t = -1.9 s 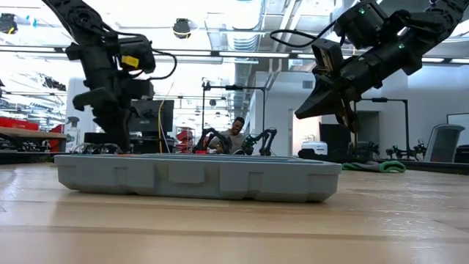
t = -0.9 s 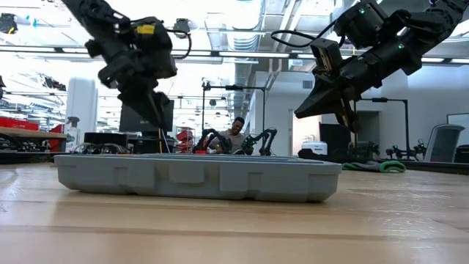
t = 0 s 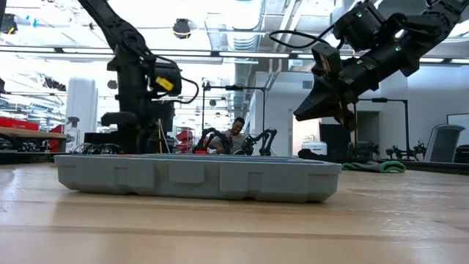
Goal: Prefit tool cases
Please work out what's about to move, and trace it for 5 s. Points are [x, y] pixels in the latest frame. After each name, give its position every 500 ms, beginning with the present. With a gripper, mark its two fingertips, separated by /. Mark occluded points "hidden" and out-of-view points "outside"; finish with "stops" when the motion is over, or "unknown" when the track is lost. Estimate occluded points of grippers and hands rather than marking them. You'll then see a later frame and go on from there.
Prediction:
left gripper: [132, 164]/[142, 163] [118, 140]/[125, 139] [107, 124]/[111, 122] [106, 137]/[110, 135] [92, 148]/[98, 146] [79, 158]/[85, 157] [70, 163]/[80, 161] [62, 166]/[75, 164] [56, 166]/[66, 164] [51, 166]/[58, 164] [52, 169]/[58, 166]

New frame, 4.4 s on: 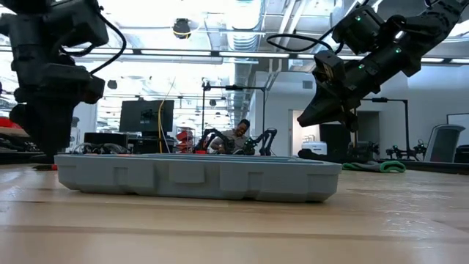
red and black screwdriver: [54, 167] [54, 167] [54, 167] [53, 168] [53, 168] [58, 169] [67, 169] hidden hidden hidden hidden
left gripper: [51, 166]/[58, 164] [51, 169]/[58, 166] [54, 169]/[59, 166] [64, 166]/[70, 163] [75, 163]/[81, 160] [86, 151]/[91, 149] [95, 134]/[99, 132] [110, 143]/[114, 140] [125, 152]/[130, 149] [138, 157]/[143, 155] [147, 158]/[153, 156]
right gripper: [297, 120]/[302, 127] [297, 120]/[302, 127] [297, 120]/[302, 127] [296, 116]/[300, 123] [295, 112]/[299, 120] [296, 112]/[300, 120] [298, 115]/[302, 122] [297, 113]/[300, 120] [295, 111]/[298, 117] [291, 103]/[294, 111] [284, 88]/[286, 98]

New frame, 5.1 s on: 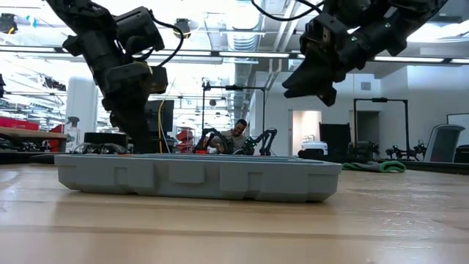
gray plastic tool case: [198, 177] [198, 177] [198, 177] [198, 177] [198, 177] [198, 177] [198, 177] [199, 180] [200, 183] [201, 187] [204, 187]
left gripper: [149, 158]/[155, 156] [142, 160]/[148, 158] [140, 166]/[146, 164] [140, 166]/[145, 164] [143, 164]/[149, 162] [152, 153]/[159, 149] [162, 142]/[170, 136] [163, 143]/[173, 138] [158, 153]/[171, 148] [153, 162]/[168, 159] [155, 165]/[170, 161]
right gripper: [282, 85]/[284, 95] [280, 85]/[284, 101] [282, 89]/[287, 105] [283, 93]/[288, 106] [275, 95]/[281, 109] [238, 103]/[246, 117] [202, 111]/[211, 124] [194, 123]/[205, 135] [207, 138]/[219, 148] [220, 153]/[233, 160] [226, 148]/[238, 157]

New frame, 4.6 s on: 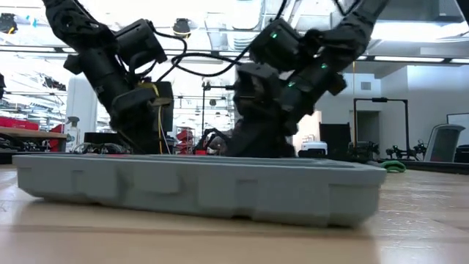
left gripper: [152, 164]/[168, 161] [156, 165]/[171, 161] [160, 165]/[174, 161] [157, 165]/[169, 163] [146, 163]/[152, 161] [161, 146]/[165, 144] [160, 141]/[167, 139] [146, 153]/[159, 152] [139, 162]/[155, 160] [139, 164]/[154, 162] [145, 160]/[157, 158]
right gripper: [222, 156]/[235, 163] [227, 146]/[239, 155] [232, 135]/[243, 147] [237, 139]/[244, 149] [232, 133]/[241, 142] [251, 120]/[258, 131] [262, 116]/[269, 128] [265, 117]/[271, 130] stops

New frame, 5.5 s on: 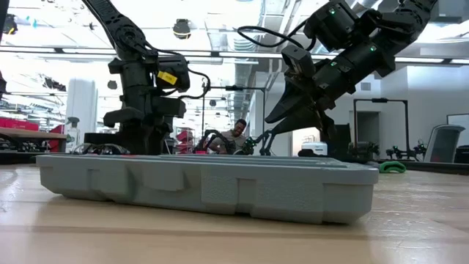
left gripper: [138, 165]/[152, 164] [136, 165]/[149, 164] [136, 162]/[147, 161] [144, 144]/[150, 142] [136, 145]/[141, 143] [144, 157]/[150, 154] [177, 162]/[187, 157] [189, 162]/[200, 157] [190, 162]/[201, 158] [194, 150]/[201, 146] [181, 128]/[186, 125]
right gripper: [265, 121]/[272, 133] [265, 122]/[273, 134] [262, 120]/[269, 131] [242, 107]/[250, 117] [208, 111]/[215, 121] [189, 130]/[197, 140] [202, 144]/[211, 154] [210, 151]/[219, 160] [212, 155]/[220, 161] [213, 155]/[220, 161] [213, 134]/[219, 139]

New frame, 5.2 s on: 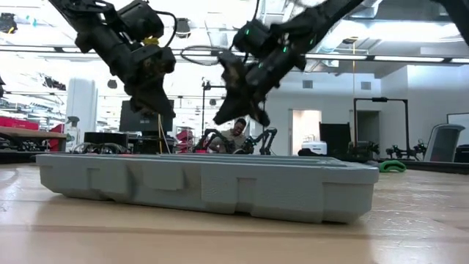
hex key set in red holder: hidden hidden hidden hidden hidden hidden hidden hidden hidden [229, 133] [243, 140]
left gripper: [171, 119]/[176, 116] [162, 155]/[171, 152] [168, 165]/[179, 161] [176, 165]/[187, 161] [181, 165]/[193, 161] [183, 165]/[195, 161] [183, 165]/[195, 161] [180, 164]/[191, 160] [177, 163]/[187, 159] stops
right gripper: [213, 120]/[218, 125] [210, 138]/[219, 145] [207, 149]/[223, 157] [210, 153]/[227, 161] [210, 155]/[228, 163] [215, 158]/[224, 163] [215, 155]/[222, 159] [220, 145]/[227, 151] [225, 133]/[234, 143] [230, 122]/[241, 134] [246, 128]/[253, 133]

